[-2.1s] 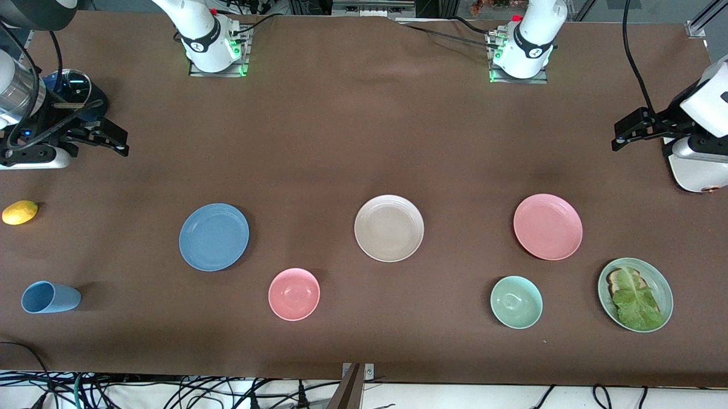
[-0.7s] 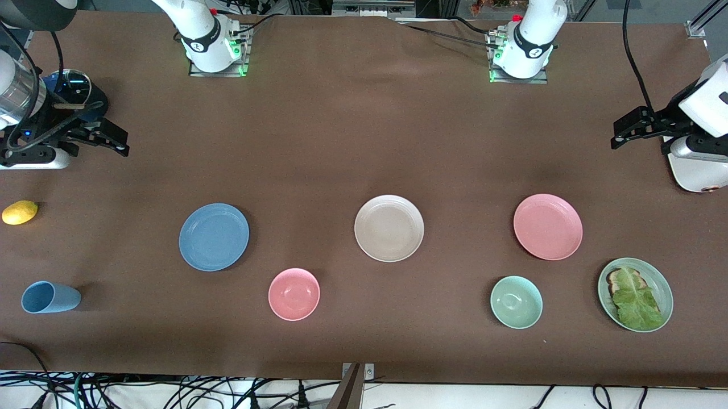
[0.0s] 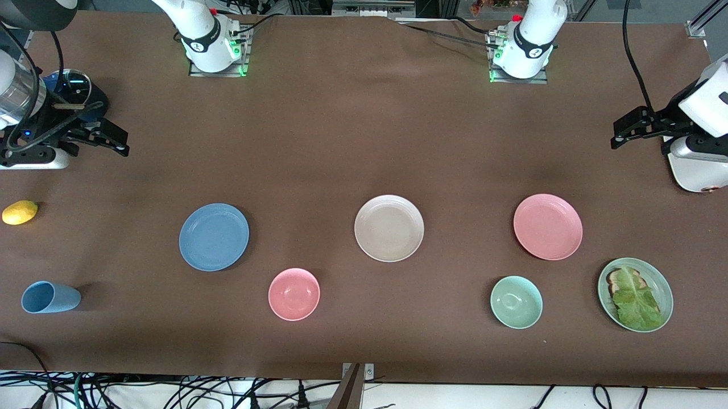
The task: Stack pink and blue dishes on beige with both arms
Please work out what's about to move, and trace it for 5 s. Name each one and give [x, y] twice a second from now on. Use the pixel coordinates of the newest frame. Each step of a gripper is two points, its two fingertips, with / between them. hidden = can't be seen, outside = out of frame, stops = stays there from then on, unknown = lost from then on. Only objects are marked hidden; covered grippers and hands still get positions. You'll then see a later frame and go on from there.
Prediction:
robot's left gripper: [613, 144]/[660, 150] [613, 144]/[660, 149] [613, 144]/[660, 149] [613, 144]/[660, 149] [613, 144]/[660, 149] [610, 147]/[656, 152] [600, 181]/[640, 183] [591, 208]/[626, 207] [582, 225]/[613, 226] [561, 222]/[589, 223] [565, 221]/[578, 222]

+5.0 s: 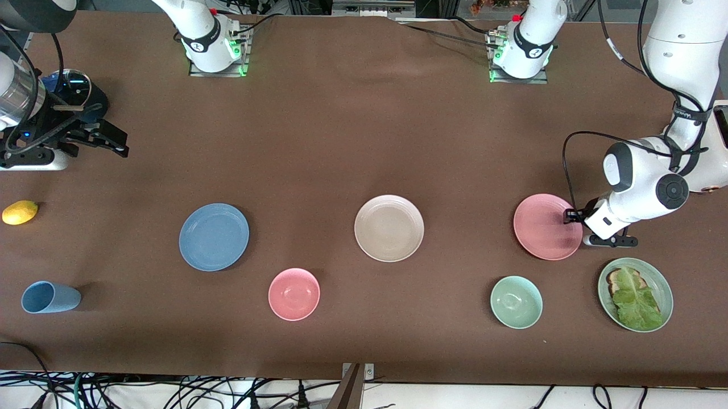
pink plate: [547, 226] [543, 223] [516, 216] [474, 213] [430, 213] [398, 216] [393, 226] stops
robot's left gripper: [565, 221]/[578, 222] [575, 221]/[577, 221] [552, 214]/[554, 214] [510, 208]/[512, 208] [461, 205]/[463, 205] [426, 208]/[427, 208] [422, 218]/[426, 218] [425, 225]/[450, 222] [459, 225]/[489, 219] [514, 224]/[545, 221] [566, 217]/[600, 217]
robot's right gripper: [78, 153]/[124, 153] [78, 153]/[124, 153] [78, 153]/[124, 153] [79, 153]/[124, 153] [78, 153]/[124, 153] [71, 156]/[116, 157] [89, 170]/[131, 171] [110, 197]/[149, 192] [136, 229]/[170, 222] [147, 244]/[177, 239] [153, 242]/[181, 238]

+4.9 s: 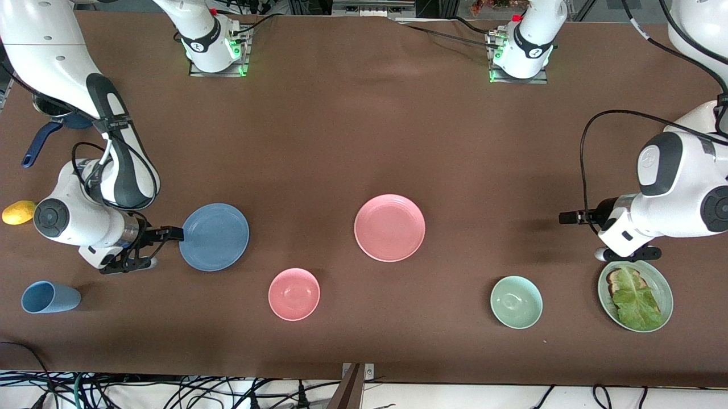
blue plate: [214, 237] [214, 237] [214, 237] [214, 238] [216, 239] [221, 237] [272, 224] [323, 211] [364, 214] [388, 223] [390, 228]
robot's left gripper: [562, 219]/[595, 217] [585, 202]/[623, 203] [592, 177]/[636, 177] [601, 152]/[647, 151] [612, 149]/[658, 148] stops
robot's right gripper: [152, 242]/[180, 238] [162, 241]/[187, 239] [172, 241]/[185, 239] [178, 240]/[187, 239] [181, 241]/[182, 241] [174, 239]/[175, 239] [213, 223]/[215, 223] [279, 206]/[280, 206] [326, 204]/[327, 205] [354, 212]/[356, 212] [356, 215]/[357, 215]

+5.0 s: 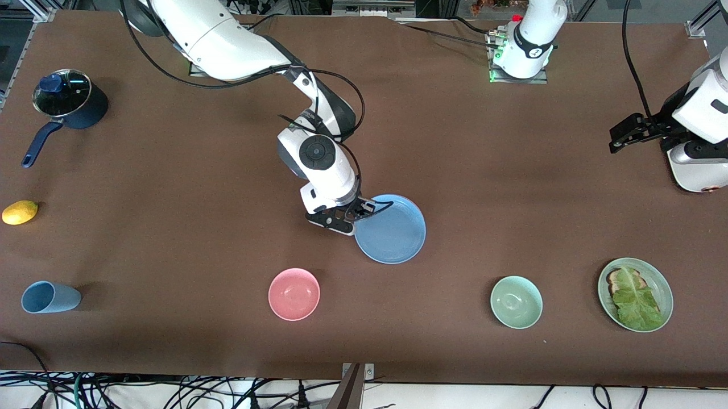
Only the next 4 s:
robot's right gripper: [356, 215]/[357, 215] [358, 213]/[359, 213] [358, 212]/[360, 213] [344, 211]/[363, 219] [271, 203]/[305, 211] [169, 171]/[209, 174] [100, 148]/[143, 148] [86, 146]/[129, 144] [81, 146]/[125, 145]

